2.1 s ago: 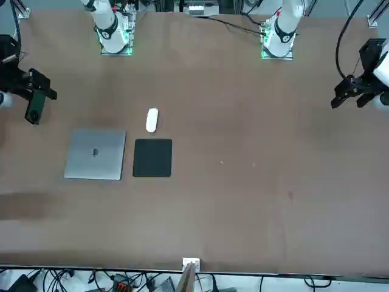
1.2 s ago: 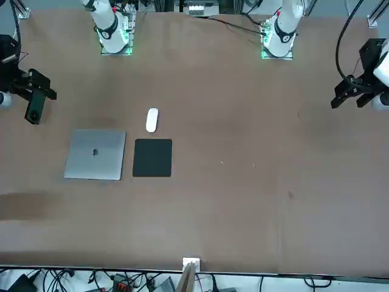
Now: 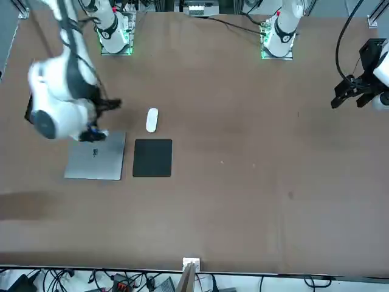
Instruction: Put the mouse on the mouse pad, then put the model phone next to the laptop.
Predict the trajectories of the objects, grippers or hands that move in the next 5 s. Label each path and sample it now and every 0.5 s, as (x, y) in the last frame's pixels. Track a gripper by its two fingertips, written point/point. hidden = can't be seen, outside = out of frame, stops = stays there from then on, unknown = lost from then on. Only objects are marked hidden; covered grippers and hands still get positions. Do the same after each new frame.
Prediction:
left gripper: (121, 102)/(115, 107) (151, 113)/(146, 115) (154, 114)/(146, 115) (157, 116)/(146, 116) (159, 117)/(146, 116) (160, 117)/(146, 116) (160, 118)/(146, 117) (159, 119)/(146, 117) (159, 119)/(147, 118) (159, 119)/(147, 118) (158, 123)/(146, 122)

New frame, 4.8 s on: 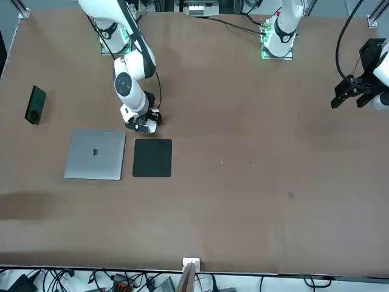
white computer mouse: (153, 120) (151, 128) (147, 143) (147, 154) (148, 158) stops
left gripper: (159, 119)/(147, 118) (157, 127)/(145, 125) (153, 140)/(141, 140) (153, 151)/(142, 151) (154, 156)/(143, 156) (156, 156)/(145, 155) (141, 154)/(132, 155) (126, 152)/(119, 154) (111, 151)/(106, 154) (67, 140)/(60, 143) (37, 124)/(32, 127)

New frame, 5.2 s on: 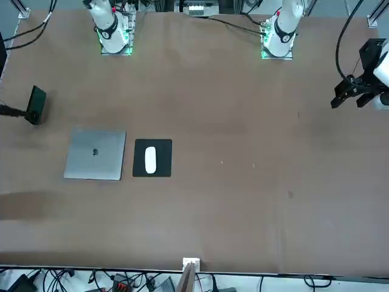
dark green model phone: (35, 105) (35, 105) (35, 105) (35, 105) (35, 105) (35, 105) (34, 106) (33, 111) (42, 129) (51, 144) (53, 147)
left gripper: (30, 114)/(26, 115) (33, 104)/(29, 105) (36, 94)/(32, 96) (41, 96)/(36, 99) (44, 98)/(40, 102) (43, 100)/(40, 103) (43, 102)/(40, 104) (42, 107)/(40, 109) (52, 125)/(49, 127) (59, 140)/(57, 142) (62, 142)/(59, 144)

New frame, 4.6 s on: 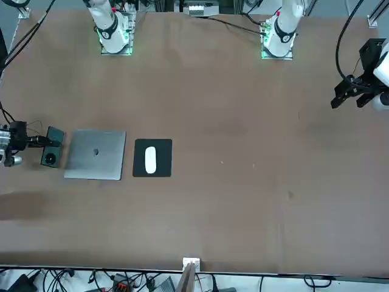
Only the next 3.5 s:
left gripper: (61, 143)/(58, 145) (62, 142)/(60, 144) (64, 141)/(61, 144) (56, 141)/(51, 144) (40, 140)/(30, 145) (23, 139)/(9, 145) (36, 138)/(18, 144) (58, 136)/(38, 142)

